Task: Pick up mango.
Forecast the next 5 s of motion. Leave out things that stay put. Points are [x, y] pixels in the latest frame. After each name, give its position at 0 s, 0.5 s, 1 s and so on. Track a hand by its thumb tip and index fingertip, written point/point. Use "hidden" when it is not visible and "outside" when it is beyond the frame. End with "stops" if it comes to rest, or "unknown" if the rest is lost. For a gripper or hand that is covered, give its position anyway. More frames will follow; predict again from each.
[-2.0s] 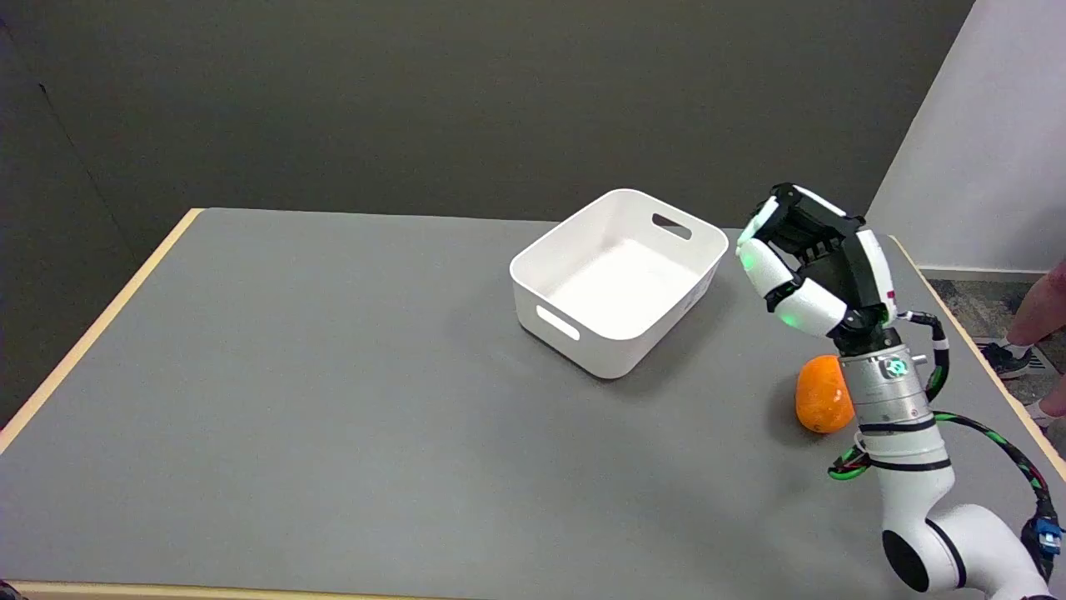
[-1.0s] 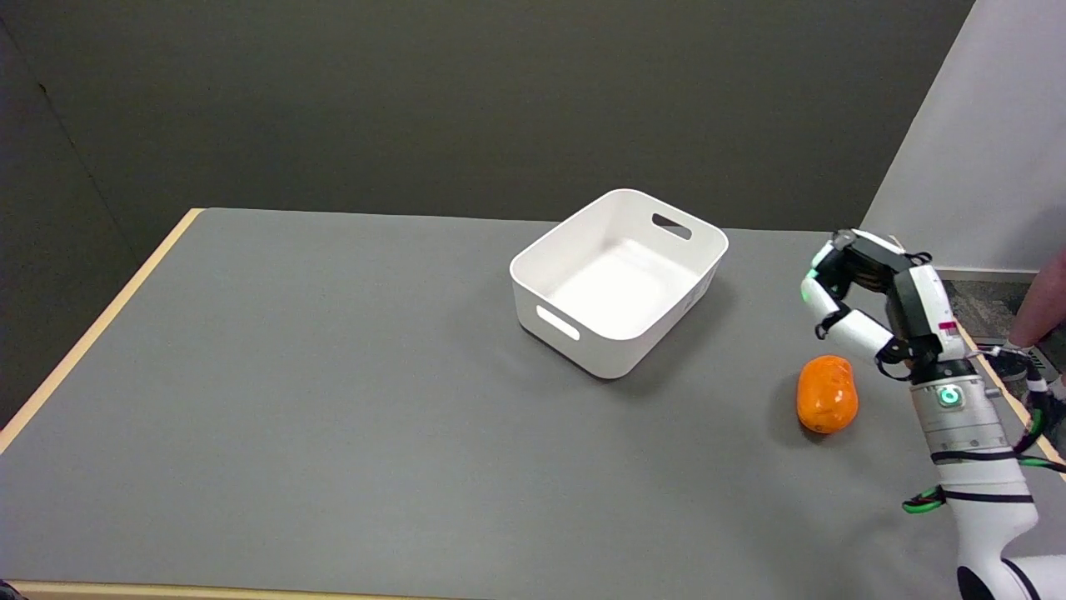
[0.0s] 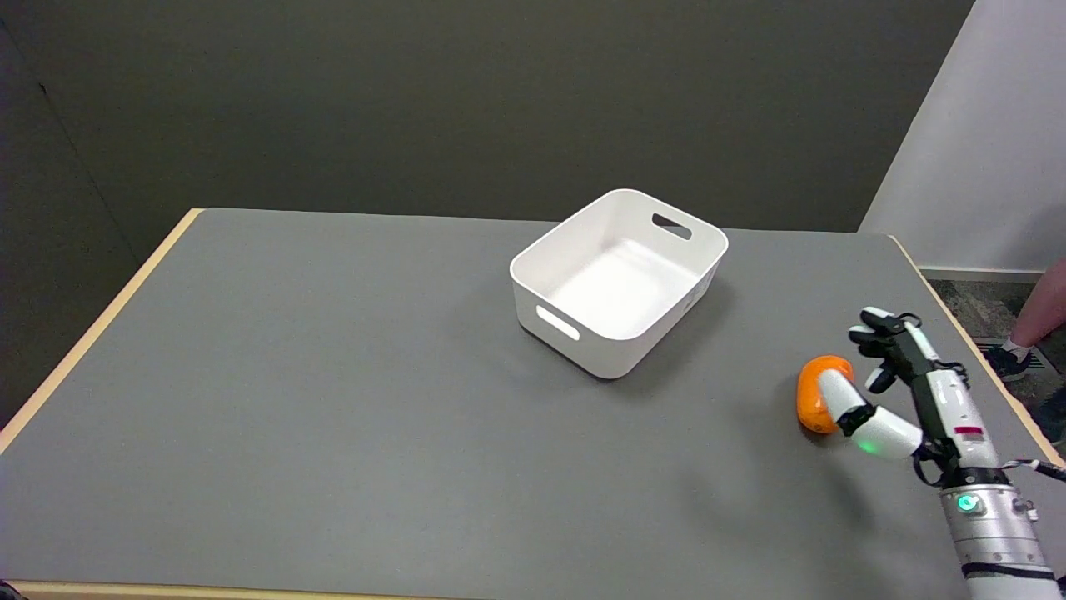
orange mango: [826, 393] [826, 393] [788, 380] [686, 350] [686, 350] [686, 350] [685, 354] stops
five-fingered robot hand: [826, 377]/[863, 313] [793, 375]/[826, 312] [816, 357]/[855, 310] [831, 310]/[881, 263] [770, 341]/[810, 287] [708, 372]/[738, 310] [698, 373]/[714, 303] [691, 378]/[698, 307] [684, 386]/[688, 319] [678, 393]/[678, 332] [725, 365]/[687, 311]

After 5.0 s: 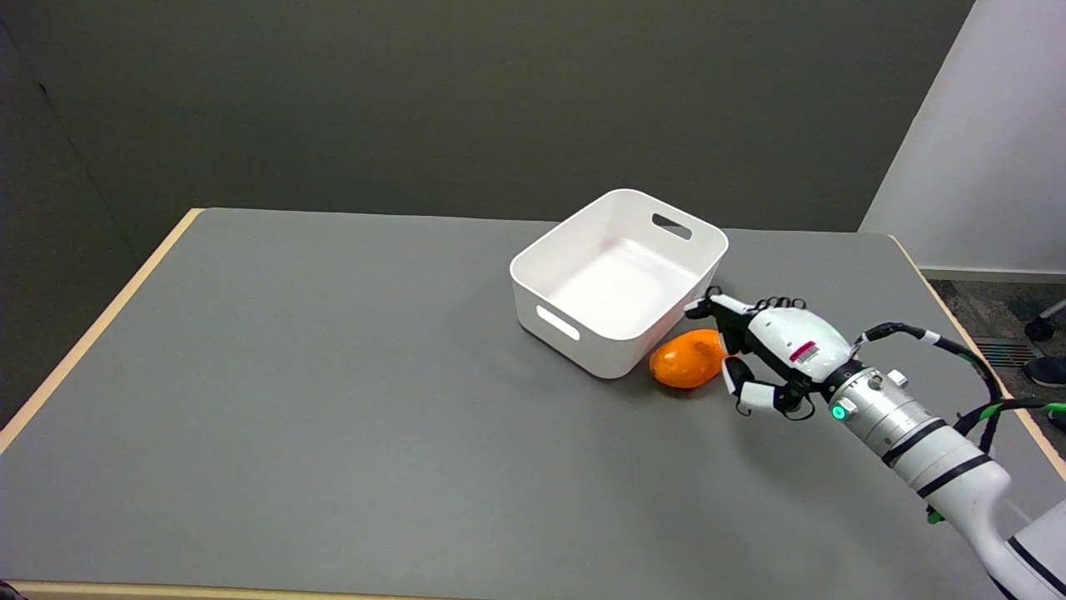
orange mango: [690, 358] [691, 353] [690, 353] [688, 355] [716, 362] [771, 369] [782, 371] stops
five-fingered robot hand: [728, 363]/[688, 310] [733, 353]/[691, 308] [719, 358]/[675, 321] [713, 360]/[668, 329] [740, 373]/[693, 337] [791, 376]/[749, 340] [790, 359]/[780, 294] [779, 342]/[800, 248] [767, 346]/[796, 245] [769, 370]/[791, 272] [773, 385]/[788, 288]

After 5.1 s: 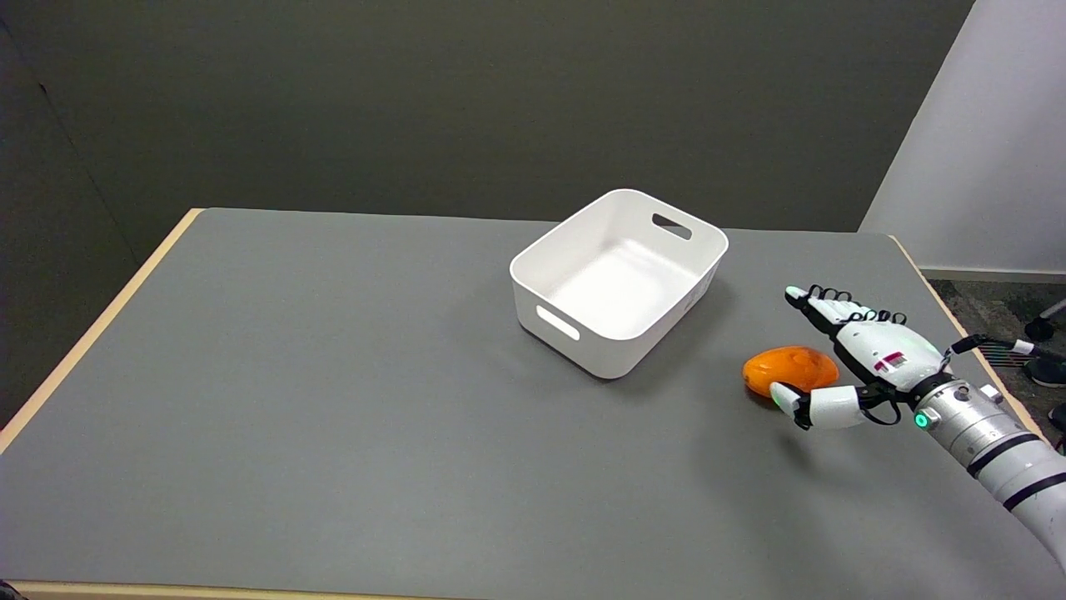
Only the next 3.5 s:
orange mango: [789, 372] [789, 372] [789, 372] [789, 372] [788, 375] [785, 380] [788, 363] [803, 307]
five-fingered robot hand: [775, 388]/[788, 292] [775, 399]/[778, 304] [775, 406]/[774, 310] [773, 417]/[769, 324] [772, 422]/[771, 338] [769, 419]/[778, 349] [769, 401]/[781, 332] [776, 342]/[799, 277]

